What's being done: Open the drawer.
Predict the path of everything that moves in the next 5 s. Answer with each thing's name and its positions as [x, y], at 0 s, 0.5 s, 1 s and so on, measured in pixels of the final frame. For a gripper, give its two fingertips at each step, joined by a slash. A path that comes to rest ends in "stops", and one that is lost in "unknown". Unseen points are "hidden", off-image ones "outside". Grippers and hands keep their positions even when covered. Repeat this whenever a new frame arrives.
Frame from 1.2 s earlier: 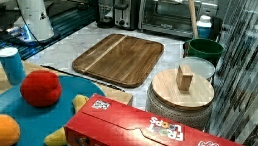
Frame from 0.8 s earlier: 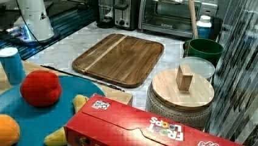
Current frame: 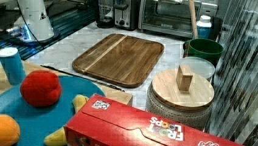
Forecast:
wooden drawer with black handle: [52, 104] [52, 104] [52, 104] [52, 104] [52, 104] [52, 104] [52, 104] [52, 103] [60, 98] [76, 86] [87, 77]
black robot gripper: outside [109, 31]/[122, 24] [95, 42]/[110, 34] [89, 56]/[105, 47] [92, 71]/[106, 61] [87, 77]/[102, 68] [82, 83]/[97, 76] [81, 83]/[97, 76] [87, 78]/[102, 70] [99, 67]/[112, 59] [109, 58]/[121, 51]

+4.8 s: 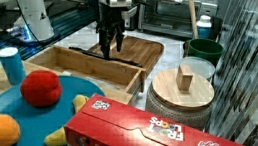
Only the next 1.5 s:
wooden drawer with black handle: [85, 79] [91, 74] [95, 71] [95, 71]
black robot gripper: [107, 60]/[119, 52] [113, 56]/[124, 49] [117, 54]/[128, 47] [116, 53]/[129, 46]

